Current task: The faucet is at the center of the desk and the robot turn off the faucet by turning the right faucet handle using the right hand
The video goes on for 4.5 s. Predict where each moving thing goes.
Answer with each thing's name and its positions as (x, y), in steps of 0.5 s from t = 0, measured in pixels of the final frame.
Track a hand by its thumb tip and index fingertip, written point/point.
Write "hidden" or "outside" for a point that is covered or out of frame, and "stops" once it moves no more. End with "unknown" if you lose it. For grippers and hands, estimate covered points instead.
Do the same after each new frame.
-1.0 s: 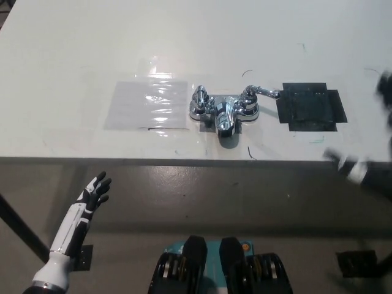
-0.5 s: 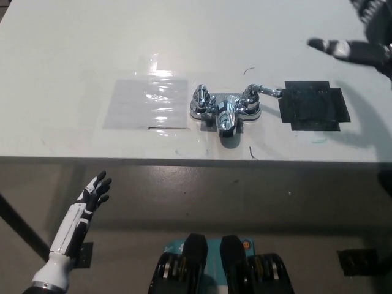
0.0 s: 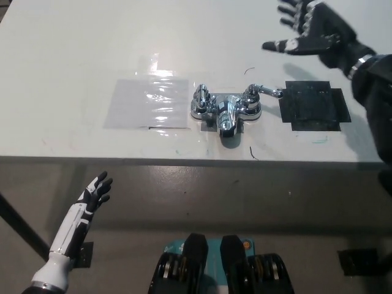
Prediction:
chrome faucet lever handle: (264, 91) (264, 91) (264, 91) (262, 91) (258, 92) (254, 94) (251, 96) stops
right robot hand: (263, 46)/(279, 0) (245, 79)/(259, 31) (242, 97)/(255, 53) (235, 100)/(249, 57) (227, 100)/(241, 58) (218, 100)/(234, 54) (201, 90)/(232, 40) (189, 85)/(231, 40) (241, 40)/(295, 0) outside

